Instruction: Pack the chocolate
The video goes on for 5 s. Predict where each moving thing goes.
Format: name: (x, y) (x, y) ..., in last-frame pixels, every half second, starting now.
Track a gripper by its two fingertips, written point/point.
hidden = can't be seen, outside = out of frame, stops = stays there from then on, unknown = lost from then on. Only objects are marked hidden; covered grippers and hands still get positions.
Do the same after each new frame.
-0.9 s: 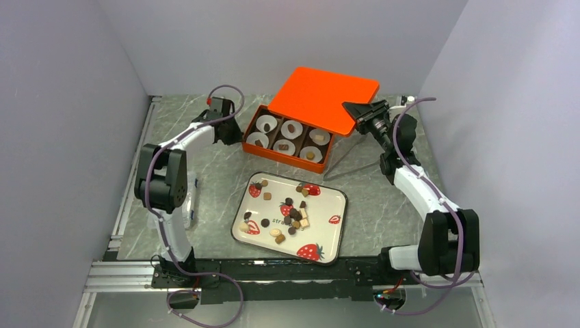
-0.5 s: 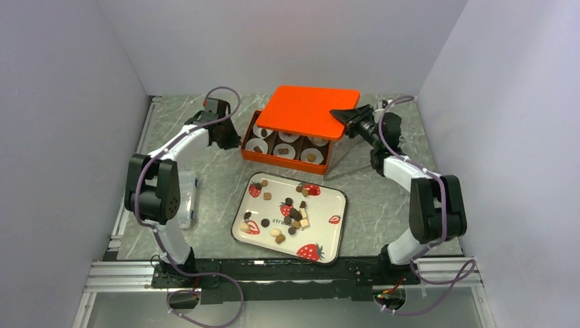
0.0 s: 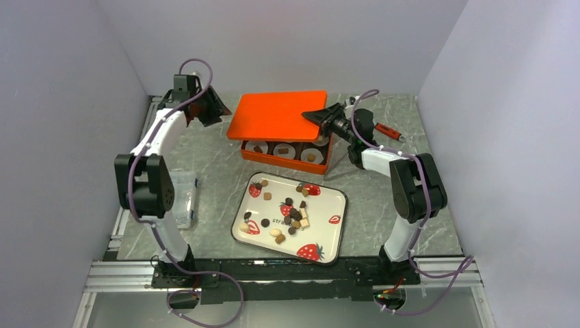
orange box lid: (278, 116) (280, 124) (282, 128) (284, 130) (285, 130) (286, 130) (287, 131) (288, 132) (290, 133) stops
robot's left gripper: (221, 120)/(230, 114) (234, 132)/(243, 125) (238, 133)/(246, 127) (240, 133)/(250, 126) (238, 136)/(249, 129) (242, 139)/(254, 132) (244, 137)/(252, 132) stops
robot's right gripper: (303, 114)/(303, 116) (302, 121)/(302, 124) (303, 126)/(304, 128) (306, 127)/(307, 130) (309, 128)/(309, 131) (309, 129)/(309, 131) (311, 129)/(311, 132) (313, 133)/(314, 136) (318, 133)/(320, 140) (326, 138)/(327, 145) (330, 141)/(332, 149)

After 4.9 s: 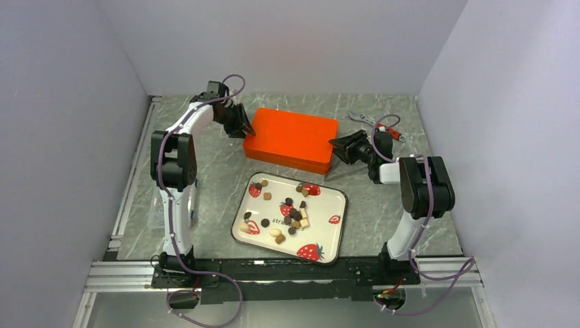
robot's left gripper: (248, 138)/(255, 134) (249, 138)/(256, 134) (250, 137)/(258, 134) (249, 137)/(257, 133) (243, 133)/(251, 130) (245, 134)/(253, 132) (246, 135)/(254, 132) (246, 136)/(254, 133) (245, 133)/(255, 131) (235, 115)/(257, 113) (218, 132)/(243, 134)
robot's right gripper: (330, 141)/(331, 148) (333, 146)/(336, 154) (326, 146)/(333, 157) (321, 150)/(330, 160) (318, 149)/(323, 152) (319, 147)/(328, 152) (324, 127)/(328, 128) (331, 126)/(331, 126) (330, 126)/(332, 127) (322, 105)/(344, 115) (333, 114)/(357, 123)

